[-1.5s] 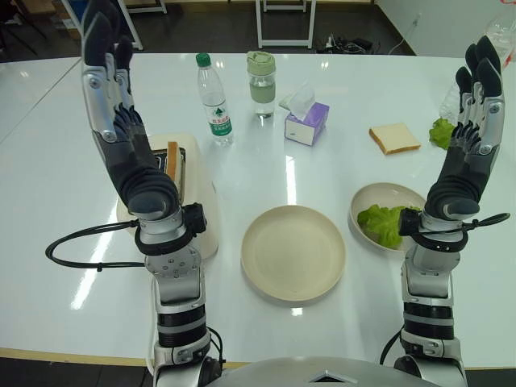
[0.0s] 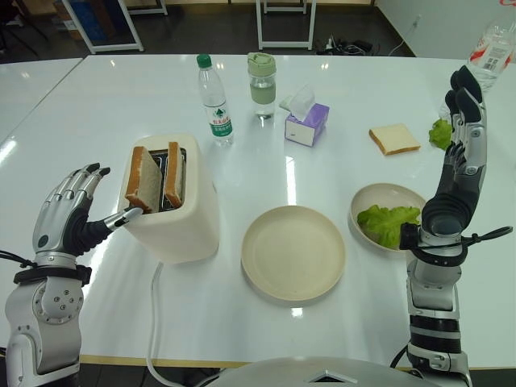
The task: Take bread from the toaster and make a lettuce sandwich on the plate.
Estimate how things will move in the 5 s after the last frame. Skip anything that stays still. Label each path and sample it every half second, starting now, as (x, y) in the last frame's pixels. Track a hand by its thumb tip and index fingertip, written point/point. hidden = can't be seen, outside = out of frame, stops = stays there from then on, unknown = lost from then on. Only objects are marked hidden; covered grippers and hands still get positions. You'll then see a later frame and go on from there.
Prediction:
slice of white bread: (145, 185) (145, 184) (144, 182) (143, 181) (129, 161) (139, 153) (251, 190) (308, 226) (295, 250) (300, 256) (300, 256)
left robot hand: (141, 211)/(109, 169) (142, 206)/(115, 171) (144, 201)/(121, 173) (145, 196)/(127, 174) (122, 169)/(101, 151) (126, 154)/(103, 139) (235, 181)/(218, 166) (292, 212)/(280, 196) (284, 235)/(276, 205) (269, 226)/(263, 146) (234, 215)/(225, 87)
right robot hand: (442, 225)/(462, 90) (444, 227)/(465, 92) (446, 229)/(467, 95) (448, 231)/(470, 98) (446, 230)/(468, 100) (443, 228)/(466, 100) (441, 221)/(464, 95) (441, 218)/(465, 91) (441, 219)/(466, 92) (431, 223)/(450, 124) (414, 228)/(422, 174)

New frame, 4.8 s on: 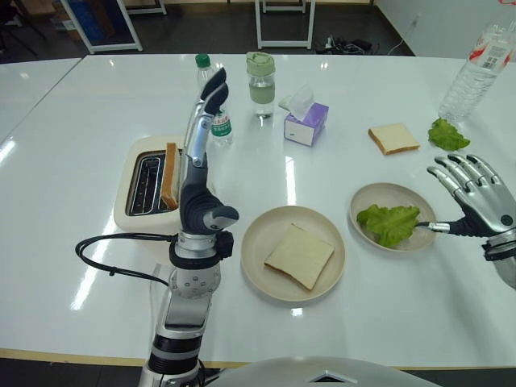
green lettuce leaf: (388, 224) (389, 224) (391, 223) (392, 223) (359, 226) (327, 229) (303, 235) (296, 246) stops
small beige plate: (393, 217) (396, 216) (399, 216) (402, 215) (406, 214) (410, 213) stops
left robot hand: (236, 215)/(225, 85) (232, 214)/(224, 90) (227, 214)/(223, 95) (223, 213)/(223, 99) (226, 211)/(227, 99) (229, 210)/(232, 100) (232, 209)/(236, 100) (235, 210)/(239, 101) (228, 209)/(232, 98) (190, 200)/(192, 82) (153, 177)/(125, 75)
right robot hand: (417, 225)/(428, 169) (411, 232)/(414, 180) (404, 238)/(400, 191) (398, 245)/(385, 202) (366, 244)/(355, 211) (334, 242)/(325, 220) (312, 244)/(303, 229) (306, 251)/(294, 237) (309, 253)/(294, 232) (324, 248)/(307, 200) (415, 215)/(408, 111)

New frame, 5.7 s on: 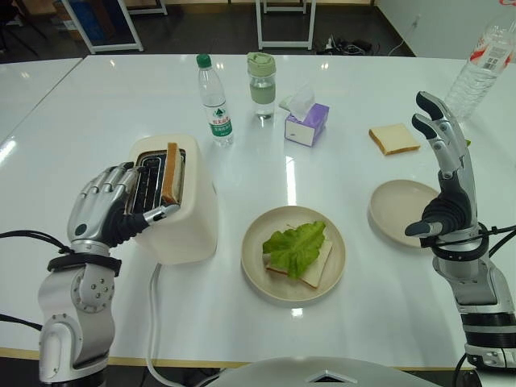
slice of white bread: (173, 178) (173, 178) (171, 173) (159, 153) (132, 149) (203, 156) (285, 197) (304, 237) (303, 244) (301, 246) (299, 249)
left robot hand: (179, 207)/(145, 168) (198, 203)/(158, 168) (179, 185)/(159, 172) (150, 154)/(132, 144) (112, 116)/(102, 109) (178, 118)/(174, 111) (273, 160)/(269, 152) (303, 200)/(299, 192) (302, 210)/(300, 202) (299, 214)/(297, 206) (297, 218)/(293, 210)
right robot hand: (406, 231)/(414, 118) (393, 234)/(401, 130) (393, 240)/(401, 141) (390, 239)/(398, 145) (387, 237)/(394, 145) (383, 234)/(387, 143) (371, 253)/(359, 163) (342, 289)/(306, 221) (338, 293)/(303, 229) (337, 307)/(299, 248) (336, 321)/(295, 267)

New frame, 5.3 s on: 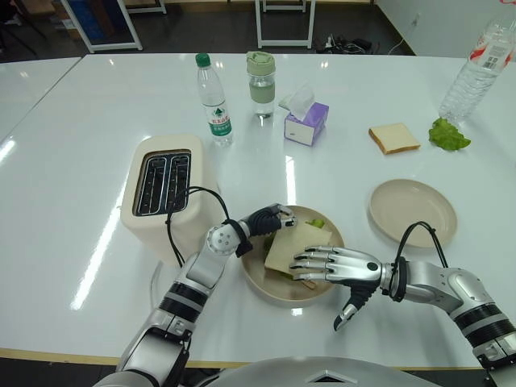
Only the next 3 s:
slice of white bread: (299, 259) (300, 260) (301, 261) (301, 261) (302, 254) (298, 223) (298, 223)
slice of white bread: (298, 250) (296, 252) (297, 254) (297, 254) (300, 246) (296, 218) (296, 218)
green lettuce leaf: (293, 248) (293, 250) (293, 251) (293, 251) (295, 244) (292, 215) (292, 215)
large beige plate: (293, 253) (293, 253) (293, 253) (293, 253) (297, 245) (293, 218) (293, 218)
left robot hand: (295, 221)/(291, 212) (271, 174)/(269, 97) (216, 219)/(243, 137) (229, 322)/(238, 312) (256, 301)/(263, 292) (265, 288)/(272, 279) (139, 245)/(147, 31)
right robot hand: (335, 329)/(293, 278) (335, 330)/(292, 279) (376, 293)/(327, 206) (385, 321)/(373, 310) (339, 304)/(331, 294) (323, 262)/(318, 245) (514, 270)/(511, 39)

